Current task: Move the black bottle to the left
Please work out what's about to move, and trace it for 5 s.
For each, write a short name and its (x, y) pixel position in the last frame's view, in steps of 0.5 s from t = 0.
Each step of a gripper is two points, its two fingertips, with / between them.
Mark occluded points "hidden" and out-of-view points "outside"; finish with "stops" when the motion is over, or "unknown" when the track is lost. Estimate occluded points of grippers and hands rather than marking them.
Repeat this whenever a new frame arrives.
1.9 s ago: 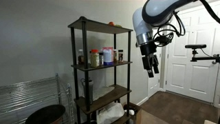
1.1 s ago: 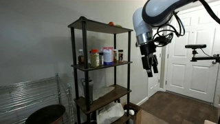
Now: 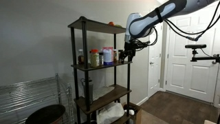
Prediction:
gripper: (131, 61)/(123, 63) (129, 61)/(121, 64) (129, 59)/(121, 62) (127, 60)/(119, 63) (127, 60)/(119, 63) (125, 57)/(118, 58) (124, 57)/(117, 57) (124, 56)/(116, 56) (126, 55)/(118, 55) (125, 56)/(119, 56) (124, 56)/(120, 56)

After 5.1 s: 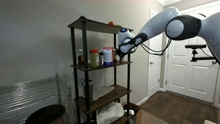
black-capped spice bottle: (122, 56) (121, 56) (123, 53) (124, 56) (124, 59) (124, 61) (121, 63) (115, 64) (112, 62) (109, 60) (106, 58)
gripper: (124, 56)/(120, 56) (123, 55)/(118, 56) (125, 53)/(121, 53) (128, 53)/(123, 54) (127, 57)/(123, 59) (125, 60)/(120, 62) (122, 61)/(118, 63) (117, 62)/(112, 63) (112, 58)/(107, 59) (110, 55)/(106, 56) (107, 58)/(102, 58)

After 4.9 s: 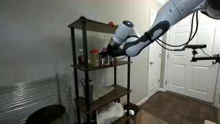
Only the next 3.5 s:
gripper: (108, 57)/(103, 58) (106, 58)/(101, 59) (105, 58)/(100, 58) (105, 58)/(100, 58) (107, 57)/(99, 57) (109, 58)/(101, 58) (116, 57)/(108, 57) (123, 55)/(115, 56)

